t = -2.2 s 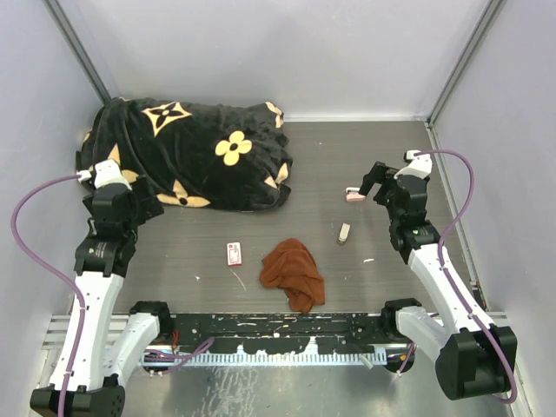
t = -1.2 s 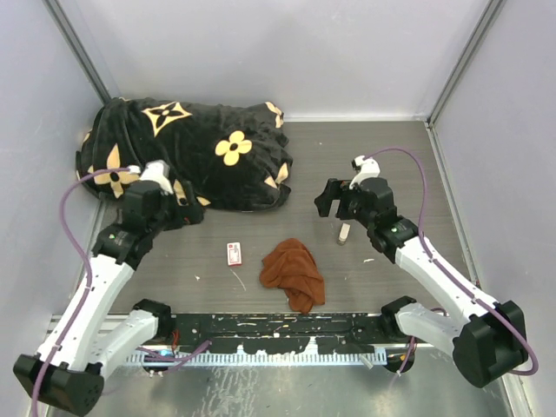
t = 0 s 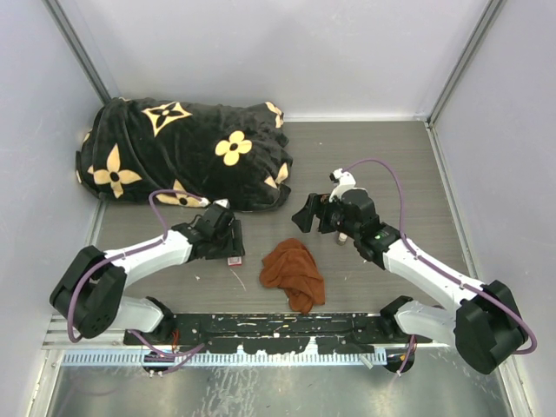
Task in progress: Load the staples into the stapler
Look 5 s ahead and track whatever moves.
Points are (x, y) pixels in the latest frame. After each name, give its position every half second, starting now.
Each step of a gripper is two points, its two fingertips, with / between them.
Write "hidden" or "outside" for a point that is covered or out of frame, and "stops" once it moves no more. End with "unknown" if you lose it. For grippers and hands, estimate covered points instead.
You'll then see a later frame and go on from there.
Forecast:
red and white staple box: (234, 254) (234, 254) (214, 237) (195, 220) (195, 221) (195, 221) (201, 224) (227, 239) (258, 257) (261, 259) (263, 257)
brown cloth: (294, 275) (294, 275) (294, 275) (294, 276) (304, 272) (318, 266) (360, 259) (367, 256) stops
small beige block: (344, 233) (344, 233) (344, 233) (344, 233) (344, 233) (344, 233) (363, 221) hidden hidden hidden (368, 217)
robot's left gripper: (225, 254)/(243, 252) (229, 253)/(240, 253) (215, 246)/(226, 245) (189, 217)/(200, 214) (189, 220)/(200, 217) (189, 219)/(201, 217) (197, 220)/(207, 218) (238, 242)/(247, 243) (257, 252)/(265, 258) (247, 254)/(267, 259) (252, 273)/(271, 267)
robot's right gripper: (293, 218)/(316, 215) (294, 219)/(317, 216) (272, 237)/(294, 231) (232, 276)/(252, 265) (230, 284)/(250, 277) (261, 268)/(282, 267) (306, 244)/(329, 250) (310, 243)/(333, 246) (307, 236)/(329, 238) (301, 244)/(319, 245) (277, 242)/(292, 241)

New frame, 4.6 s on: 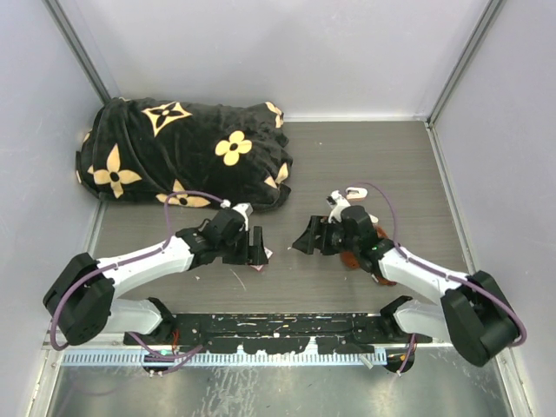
red and white staple box: (261, 259) (264, 256) (275, 248) (275, 246) (276, 247) (278, 248) (287, 258) (293, 265) stops
robot's left gripper: (247, 260)/(268, 261) (254, 270)/(272, 264) (260, 252)/(280, 252) (256, 242)/(275, 254) (264, 239)/(277, 252) (270, 242)/(278, 252) (284, 256)/(290, 266) (291, 262)/(296, 272) stops
robot's right gripper: (293, 245)/(311, 244) (275, 242)/(290, 241) (278, 240)/(293, 239) (287, 236)/(300, 238) (283, 238)/(295, 240) (286, 237)/(297, 240) (299, 251)/(308, 255) (298, 255)/(305, 258) (298, 257)/(304, 260) (298, 260)/(302, 263) (296, 261)/(300, 264)

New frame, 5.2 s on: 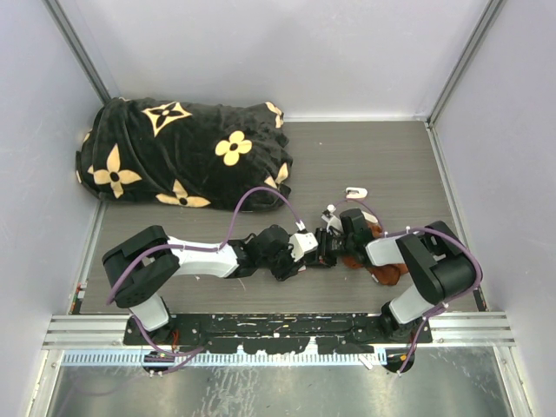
robot's left gripper: (292, 262)/(297, 273) (291, 261)/(298, 275) (275, 246)/(293, 254) (269, 264)/(279, 262) (272, 260)/(283, 260) (273, 259)/(284, 261) (269, 259)/(281, 261) (269, 261)/(275, 262) stops

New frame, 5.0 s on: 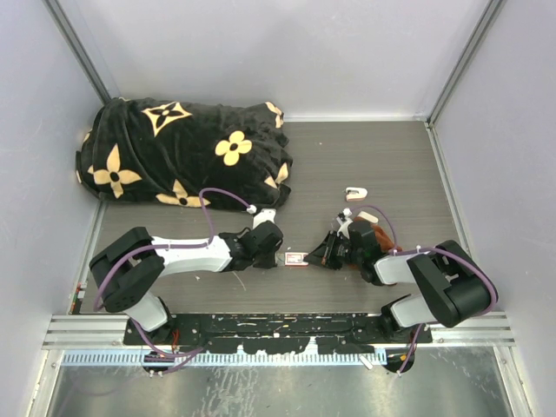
robot's left gripper: (272, 259)/(273, 259) (267, 259)/(268, 259) (266, 259)/(267, 259) (264, 259)/(265, 259) (262, 260)/(263, 260) (260, 260)/(264, 260) (237, 252)/(266, 255) (204, 187)/(232, 183) (175, 194)/(205, 192) (166, 193)/(198, 192) (164, 194)/(197, 193)
robot's right gripper: (306, 258)/(306, 258) (306, 258)/(306, 258) (306, 258)/(306, 258) (306, 258)/(306, 258) (306, 258)/(306, 258) (305, 258)/(308, 260) (302, 244)/(319, 248) (318, 201)/(345, 201) (337, 199)/(363, 199) (339, 193)/(365, 195) (329, 187)/(354, 187)

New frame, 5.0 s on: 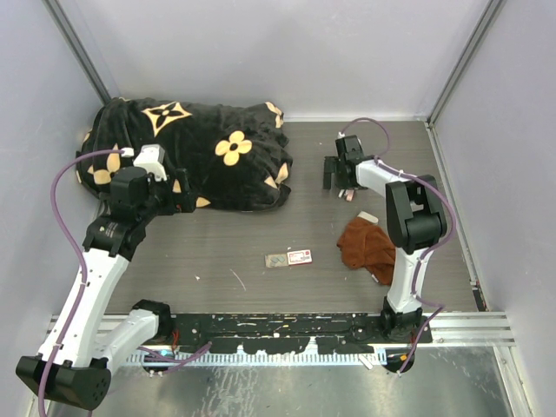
pink and white stapler: (348, 191) (343, 194) (339, 200) (303, 212) (278, 238) (271, 240) (268, 240) (266, 239) (265, 233) (265, 220) (264, 219)
robot's left gripper: (164, 194)/(197, 193) (165, 196)/(197, 194) (165, 198)/(198, 196) (206, 201)/(229, 203) (247, 230)/(263, 224) (261, 238)/(271, 232) (266, 237)/(271, 235) (262, 233)/(266, 231) (258, 223)/(261, 225) (255, 212)/(257, 215) (254, 211)/(256, 214)
robot's right gripper: (329, 188)/(355, 188) (332, 190)/(349, 191) (332, 198)/(342, 198) (294, 209)/(302, 207) (270, 243)/(276, 234) (262, 244)/(267, 234) (263, 244)/(269, 234) (260, 246)/(277, 220) (279, 237)/(289, 220) (275, 241)/(277, 224) (263, 237)/(263, 224)

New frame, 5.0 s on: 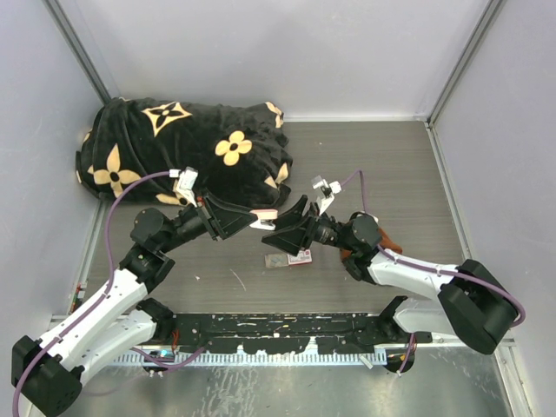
pink and white stapler: (264, 219) (264, 222) (262, 230) (266, 250) (267, 258) (267, 261) (266, 260) (257, 250) (255, 252) stops
robot's left gripper: (254, 211)/(256, 214) (256, 212)/(257, 215) (251, 209)/(260, 223) (269, 237)/(274, 249) (276, 247)/(279, 255) (277, 251)/(278, 257) (276, 255)/(276, 257) (261, 241)/(263, 245) (261, 245)/(263, 251) stops
robot's right gripper: (263, 237)/(263, 224) (261, 230)/(261, 223) (262, 240)/(264, 232) (270, 261)/(270, 253) (271, 268)/(271, 260) (271, 269)/(271, 261) (272, 268)/(273, 260) (284, 226)/(298, 214) (277, 233)/(286, 238) (264, 250)/(268, 252) (262, 251)/(265, 253)

